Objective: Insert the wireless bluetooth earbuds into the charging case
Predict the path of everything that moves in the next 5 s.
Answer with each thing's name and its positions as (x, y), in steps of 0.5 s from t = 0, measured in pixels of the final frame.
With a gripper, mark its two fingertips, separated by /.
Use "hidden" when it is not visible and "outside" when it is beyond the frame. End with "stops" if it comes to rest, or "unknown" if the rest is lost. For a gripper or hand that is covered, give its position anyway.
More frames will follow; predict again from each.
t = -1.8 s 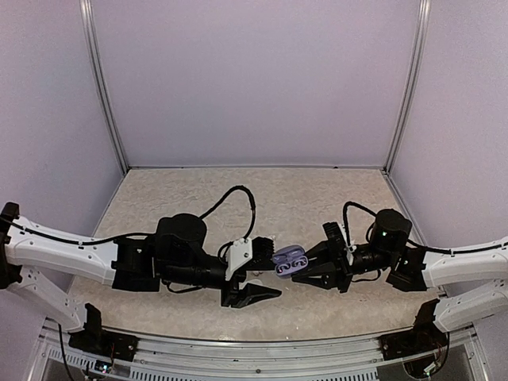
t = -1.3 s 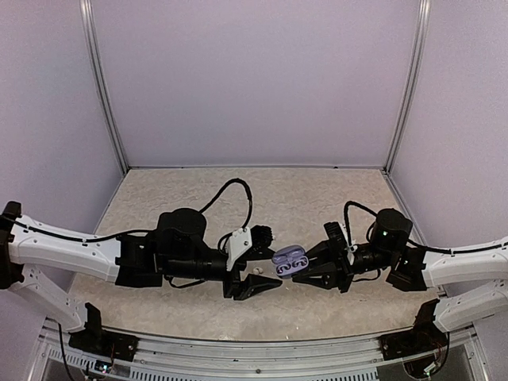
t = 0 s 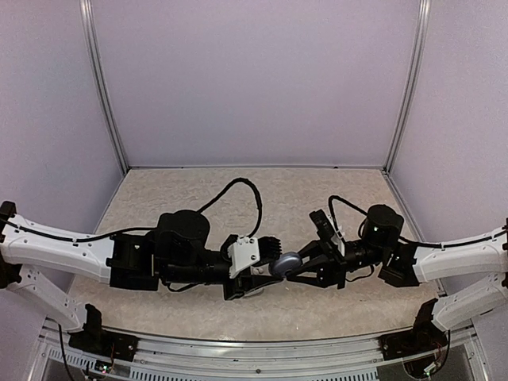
purple charging case: (286, 264) (272, 248) (259, 232) (248, 222) (251, 223) stops
white charging case: (251, 287) (251, 287) (251, 287) (251, 287) (251, 287) (251, 287) (251, 287) (251, 287) (251, 287) (258, 292) (273, 284)
robot's left gripper: (279, 261)/(282, 281) (263, 224)/(276, 261) (217, 148)/(241, 151) (204, 127)/(224, 113) (183, 144)/(200, 131) (179, 193)/(200, 190) (212, 247)/(232, 265) (232, 272)/(245, 292) (246, 282)/(254, 300) (251, 287)/(256, 301) (270, 279)/(274, 295)
robot's right gripper: (288, 274)/(284, 266) (286, 265)/(284, 258) (268, 243)/(270, 237) (245, 228)/(249, 225) (245, 228)/(249, 225) (246, 228)/(258, 220) (269, 201)/(286, 186) (297, 219)/(312, 200) (307, 237)/(319, 219) (308, 246)/(318, 231) (306, 266)/(308, 255)

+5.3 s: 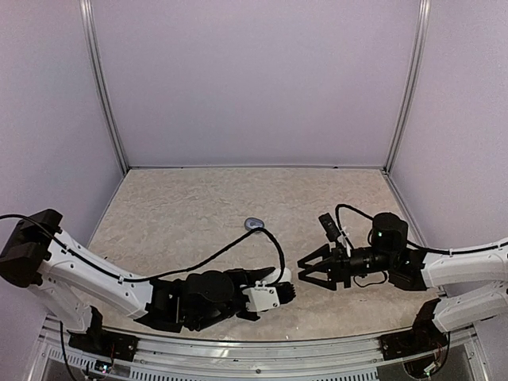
white charging case: (277, 278) (278, 278) (280, 275) (283, 272) (283, 270) (282, 271) (284, 265) (285, 255) (283, 252) (281, 250) (282, 247)
robot's left gripper: (273, 271)/(278, 287) (274, 271)/(279, 287) (274, 267)/(280, 290) (258, 244)/(271, 276) (264, 252)/(273, 280) (262, 245)/(273, 268) (244, 235)/(255, 259) (259, 250)/(264, 272) (276, 249)/(280, 267) (279, 247)/(282, 260) (280, 246)/(283, 257)
robot's right gripper: (300, 276)/(299, 264) (288, 284)/(287, 276) (285, 280)/(285, 276) (290, 276)/(289, 270) (291, 276)/(289, 268) (290, 276)/(290, 268) (292, 272)/(291, 264) (297, 258)/(296, 249) (292, 258)/(291, 249) (291, 256)/(289, 247) (291, 253)/(290, 244)

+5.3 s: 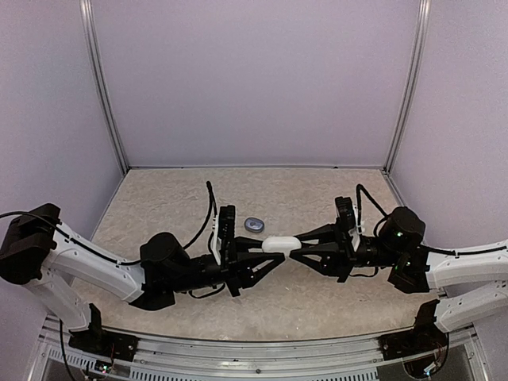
white charging case: (282, 246) (281, 252) (281, 260) (262, 254) (236, 241) (221, 235) (216, 233) (216, 234) stops
robot's left gripper: (280, 248)/(282, 255) (278, 253)/(280, 262) (281, 267)/(283, 277) (262, 256)/(265, 265) (230, 241)/(233, 248) (216, 239)/(220, 246) (214, 238)/(218, 245) (214, 238)/(218, 245) (216, 239)/(220, 246) stops
robot's right gripper: (291, 253)/(290, 243) (288, 257)/(287, 241) (286, 250)/(285, 235) (284, 250)/(284, 230) (279, 228)/(288, 209) (268, 247)/(272, 237) (259, 258)/(260, 251) (259, 265)/(260, 258) (258, 268)/(258, 261) (256, 271)/(256, 264) (255, 277)/(255, 272)

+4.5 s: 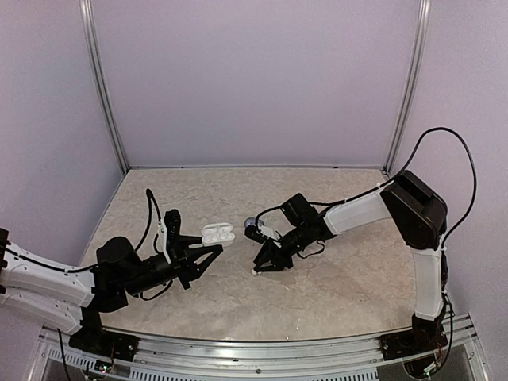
white charging case: (218, 235) (219, 237) (221, 239) (227, 243) (237, 246) (241, 251) (242, 250) (244, 251) (246, 253) (247, 255) (239, 248)
white earbud: (256, 272) (253, 275) (258, 275) (262, 249) (253, 246) (252, 250) (251, 252) (252, 255) (254, 257) (254, 258) (247, 252)
robot's left gripper: (216, 240)/(220, 247) (217, 241)/(221, 248) (219, 244)/(223, 251) (219, 244)/(223, 251) (235, 250)/(238, 259) (240, 255)/(242, 265) (241, 255)/(244, 265) (241, 255)/(244, 265) (244, 256)/(246, 266) (246, 261)/(249, 271) (236, 251)/(239, 260)
robot's right gripper: (256, 271)/(256, 264) (255, 277)/(255, 273) (259, 277)/(259, 274) (270, 242)/(270, 238) (257, 250)/(256, 244) (254, 254)/(254, 248) (253, 256)/(252, 249) (258, 262)/(256, 248) (263, 256)/(263, 244) (260, 261)/(260, 252) (276, 247)/(278, 230)

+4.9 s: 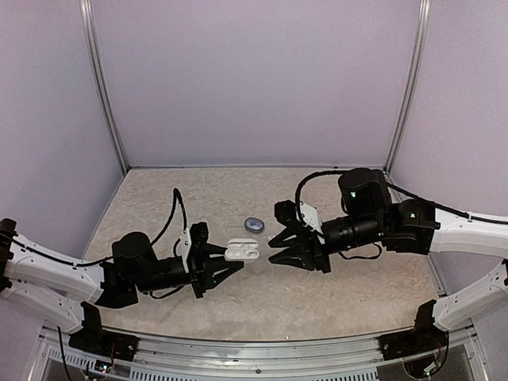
white charging case: (242, 250) (228, 242) (222, 237) stops
white earbud: (250, 254) (236, 245) (230, 241) stops
white earbud: (271, 238) (271, 238) hidden hidden hidden hidden (288, 235) stops
robot's left gripper: (239, 254)/(242, 263) (225, 246)/(229, 254) (220, 243)/(224, 250) stops
robot's right gripper: (271, 259)/(271, 244) (283, 229)/(290, 219) (269, 247)/(290, 231) (265, 242)/(289, 227) (267, 241)/(291, 227) (278, 240)/(302, 227) (290, 241)/(314, 227) (297, 242)/(317, 229) (290, 228)/(302, 222) (292, 235)/(303, 231) (292, 235)/(303, 230)

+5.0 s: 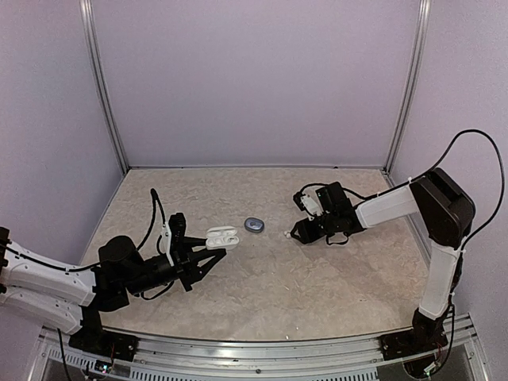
robot's right gripper: (292, 234)/(303, 229) (289, 232)/(300, 227) (288, 231)/(294, 228) (287, 233)/(294, 229) (288, 226)/(297, 222) (289, 226)/(297, 222) (290, 230)/(296, 227) (289, 231)/(294, 229) (288, 231)/(292, 229) (287, 232)/(291, 231) (287, 232)/(287, 232)

